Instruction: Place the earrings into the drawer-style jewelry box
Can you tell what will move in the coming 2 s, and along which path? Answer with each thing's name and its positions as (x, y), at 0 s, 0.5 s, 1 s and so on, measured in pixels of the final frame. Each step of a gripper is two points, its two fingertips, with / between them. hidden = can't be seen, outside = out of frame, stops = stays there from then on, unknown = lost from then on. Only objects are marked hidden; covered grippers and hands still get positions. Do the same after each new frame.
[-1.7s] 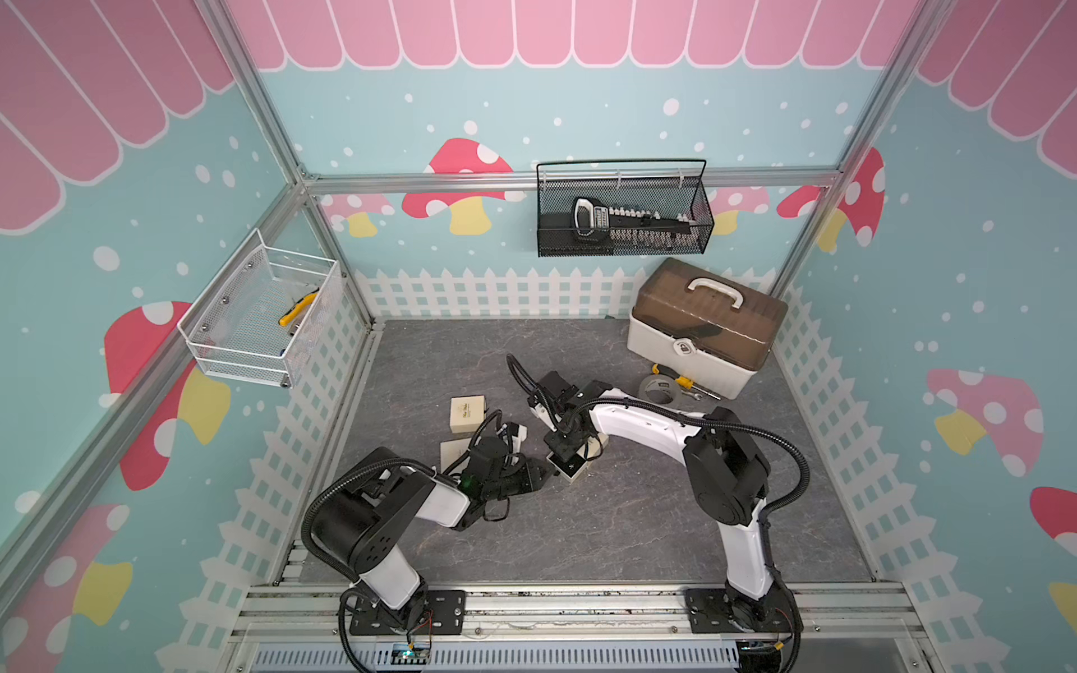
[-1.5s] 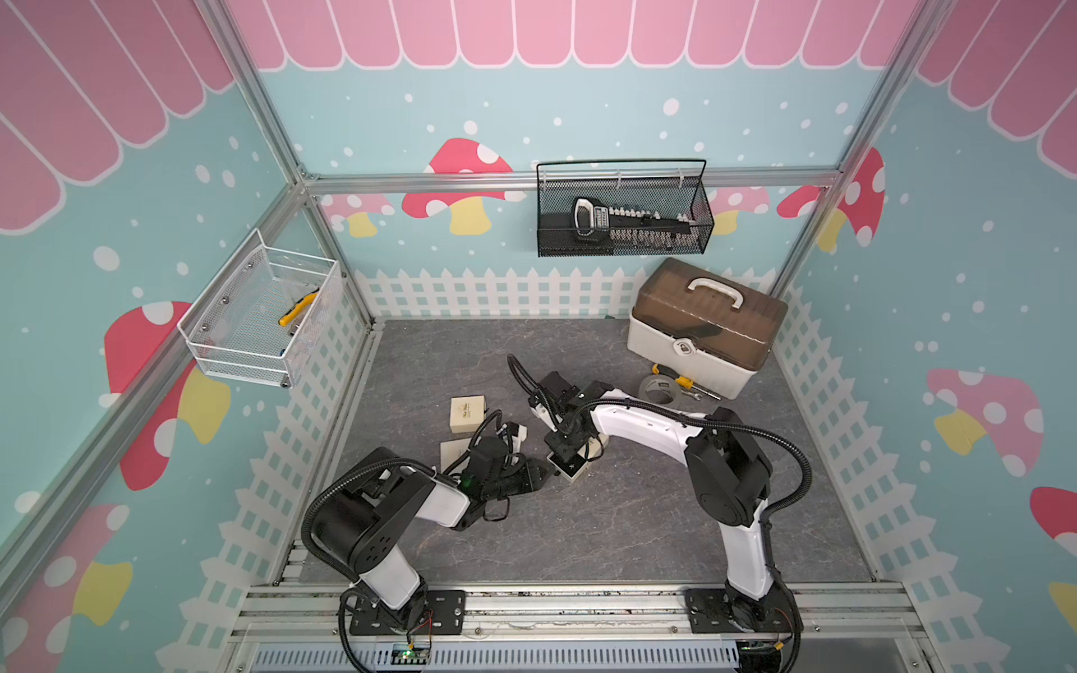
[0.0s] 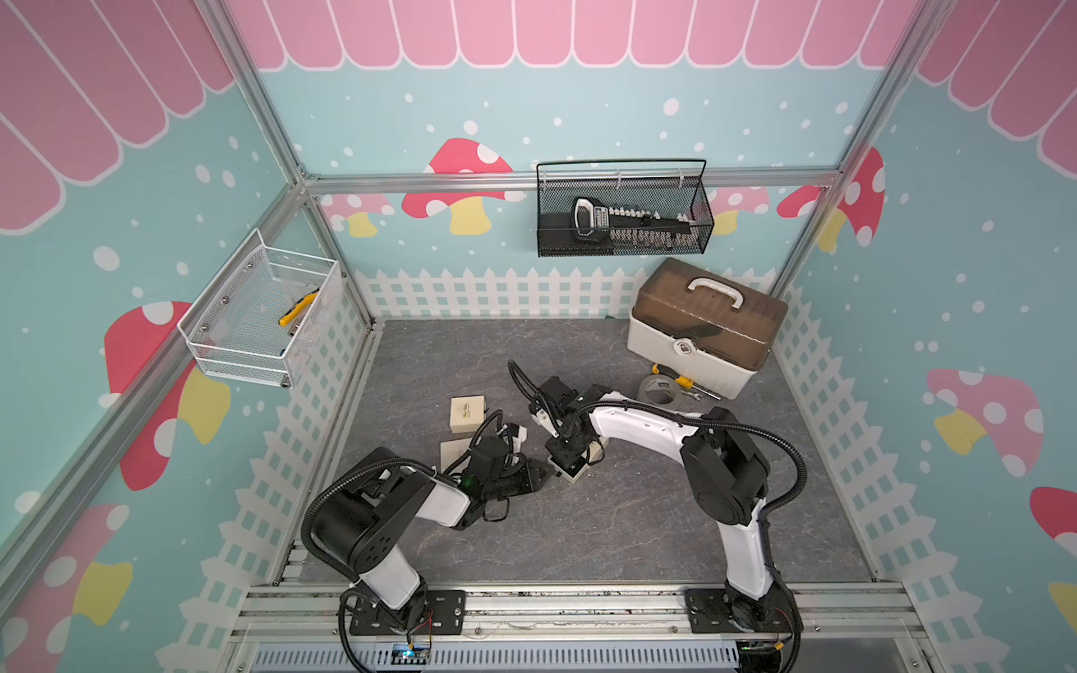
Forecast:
robot's left gripper: (547, 472)/(554, 470) (550, 472)/(556, 471) (562, 463)/(568, 462) (524, 437)/(548, 436) (371, 437)/(413, 416)
robot's right gripper: (565, 452)/(566, 452) (607, 406)/(607, 406) (593, 432)/(593, 432) (613, 412)/(647, 401) (702, 411)/(745, 410)

